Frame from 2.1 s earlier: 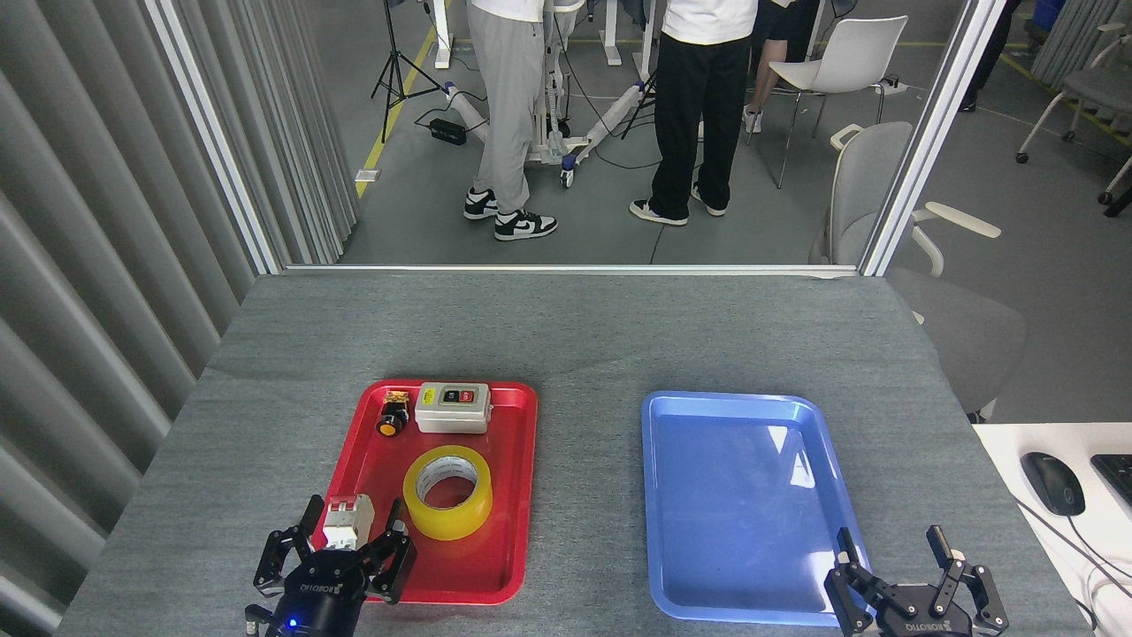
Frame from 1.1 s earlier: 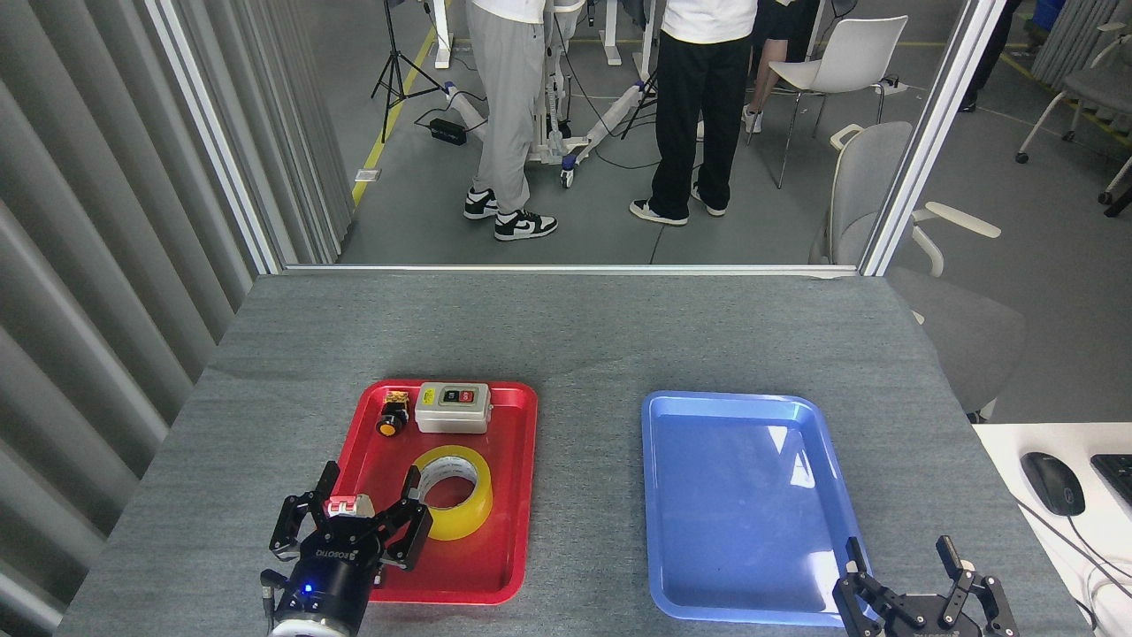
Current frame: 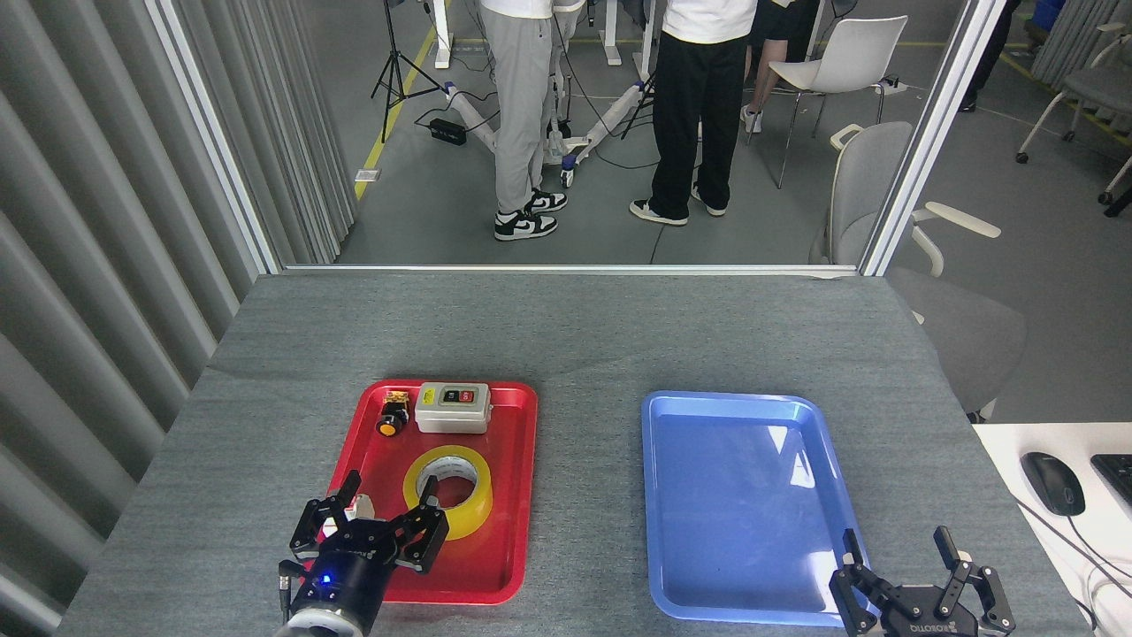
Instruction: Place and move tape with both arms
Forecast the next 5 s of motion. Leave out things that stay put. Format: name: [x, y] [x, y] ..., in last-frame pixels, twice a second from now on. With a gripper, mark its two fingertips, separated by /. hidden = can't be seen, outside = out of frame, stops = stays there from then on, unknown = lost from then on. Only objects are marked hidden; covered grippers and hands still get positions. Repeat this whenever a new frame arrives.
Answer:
robot's left gripper: [357, 469]/[430, 474] [381, 473]/[447, 482] [379, 433]/[443, 450] [372, 451]/[433, 474] [388, 467]/[447, 488] [395, 460]/[451, 478] [400, 459]/[451, 475] [403, 466]/[445, 479] [406, 469]/[440, 480] [407, 468]/[431, 476] [409, 468]/[427, 473]
robot's right gripper: [935, 528]/[850, 531] [950, 530]/[864, 532] [949, 532]/[863, 533] [944, 532]/[859, 532] [943, 530]/[858, 531] [938, 515]/[853, 514] [936, 507]/[852, 503] stops

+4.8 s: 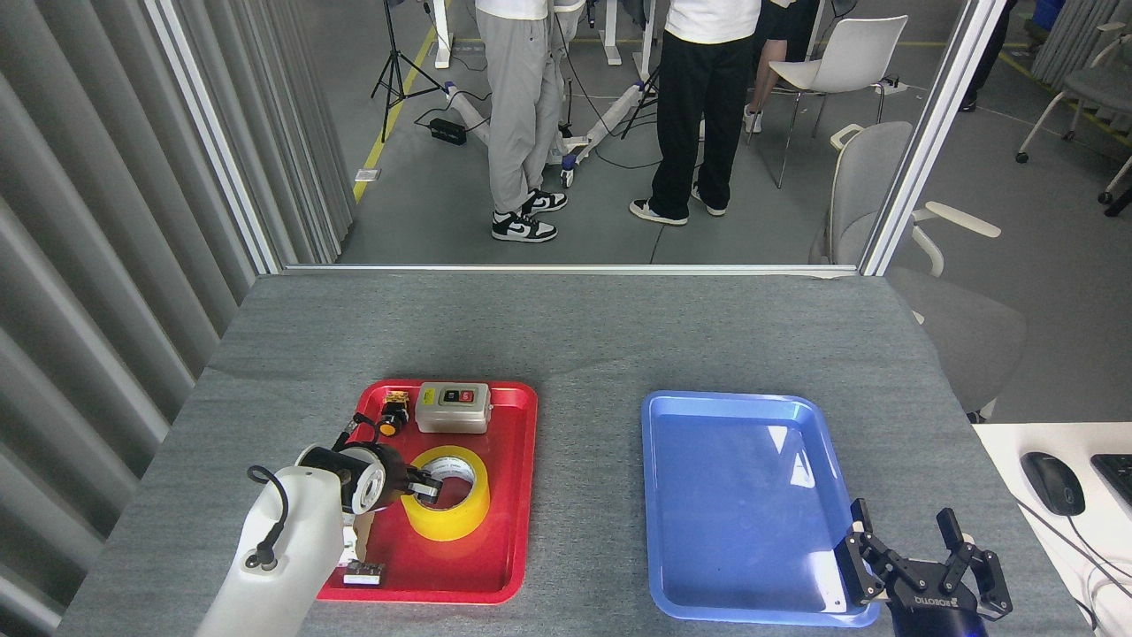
yellow tape roll: [446, 494] [453, 485] [476, 480] [472, 459] [505, 487] [580, 532] [638, 548] [635, 549] [630, 552] [627, 551] [618, 547]
robot's left gripper: [408, 469]/[427, 475] [422, 463]/[428, 465] [449, 464]/[449, 464] [451, 454]/[451, 454] [483, 480]/[484, 480] [569, 533]/[570, 532] [624, 545]/[624, 545] [618, 544]/[618, 544] [610, 548]/[610, 548] [607, 548]/[608, 547] [598, 544]/[599, 543]
robot's right gripper: [940, 510]/[859, 502] [938, 511]/[858, 503] [932, 513]/[854, 505] [936, 499]/[864, 492] [911, 477]/[883, 475] [814, 525]/[818, 544] [758, 599]/[757, 628] [739, 606]/outside [668, 570]/[664, 614] [655, 542]/[649, 581] [642, 548]/[637, 570]

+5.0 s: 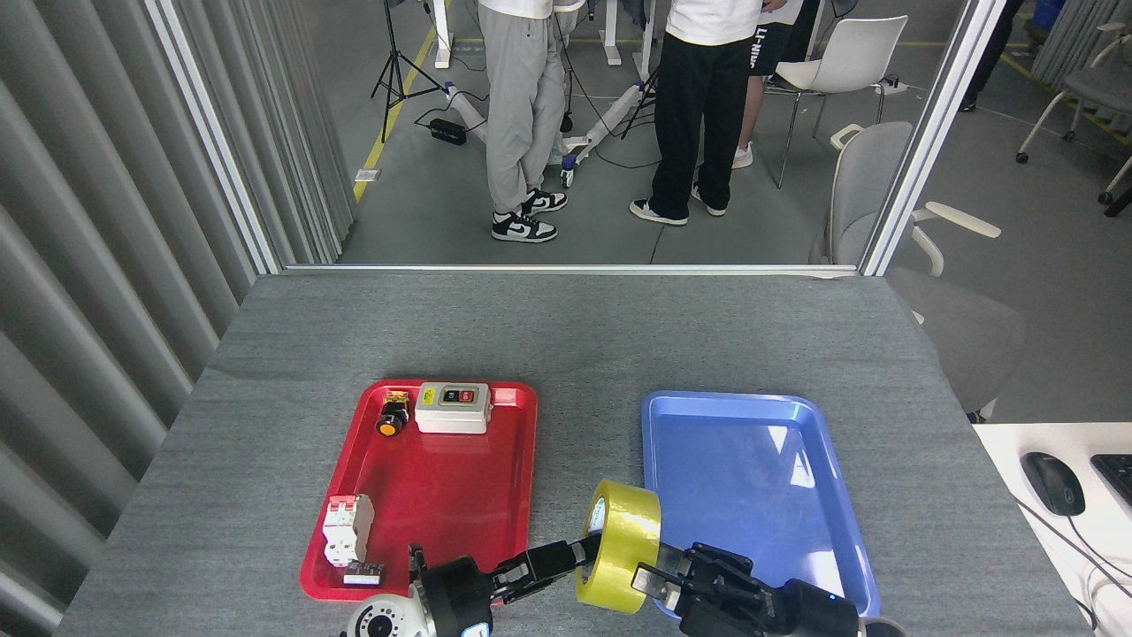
yellow tape roll: [619, 547] [610, 547] [614, 547] [633, 528] [692, 494] [766, 467] [774, 468] [755, 469] [741, 474] [745, 477] [751, 488]
robot's left gripper: [599, 544]/[600, 543] [589, 544]/[591, 543] [534, 551]/[554, 539] [491, 518]/[509, 511] [354, 431]/[391, 421] [331, 426]/[401, 444] [325, 479]/[401, 484] [311, 494]/[391, 494] [340, 498]/[418, 504] stops
robot's right gripper: [643, 547]/[637, 571] [635, 553]/[631, 567] [626, 561]/[623, 571] [620, 560]/[618, 567] [710, 513]/[708, 517] [762, 457]/[757, 458] [755, 461]/[750, 461] [737, 469]/[731, 468] [719, 470]/[708, 468] [730, 473]/[719, 471] [751, 481]/[701, 473]

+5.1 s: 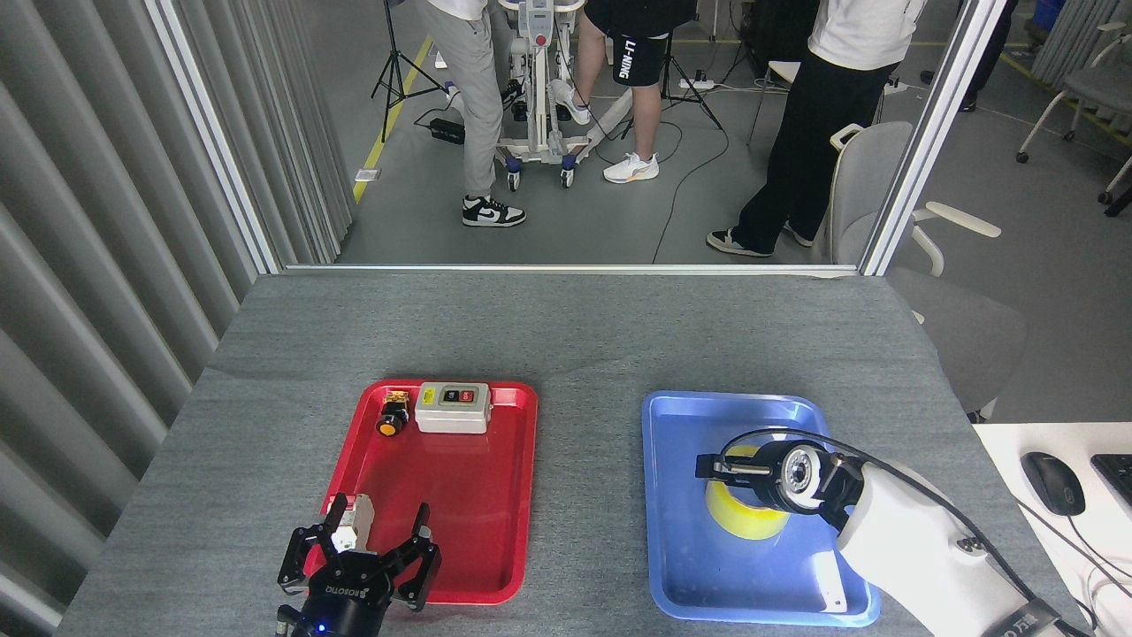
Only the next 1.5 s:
robot's right gripper: [751, 480]/[700, 472] [778, 435]/[716, 436] [839, 397]/[771, 405] [912, 504]/[829, 500]

